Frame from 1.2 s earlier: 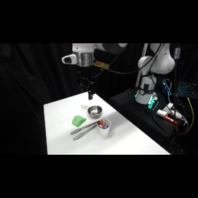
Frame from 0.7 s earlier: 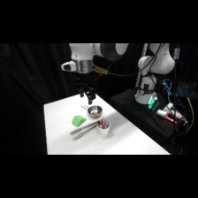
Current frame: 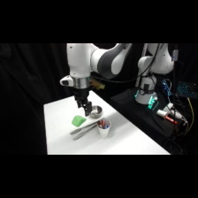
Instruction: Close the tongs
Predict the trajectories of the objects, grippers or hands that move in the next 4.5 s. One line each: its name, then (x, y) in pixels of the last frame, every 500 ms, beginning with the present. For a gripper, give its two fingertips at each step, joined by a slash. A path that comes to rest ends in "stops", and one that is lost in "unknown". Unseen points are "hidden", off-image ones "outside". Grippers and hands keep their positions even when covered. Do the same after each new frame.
robot gripper: (87, 116)/(79, 107) (86, 120)/(79, 112) (86, 125)/(80, 116) (87, 128)/(81, 120) (88, 131)/(82, 123) (88, 133)/(82, 126) (87, 133)/(83, 128) (86, 132)/(84, 129) (87, 133)/(83, 128) (89, 134)/(82, 127)

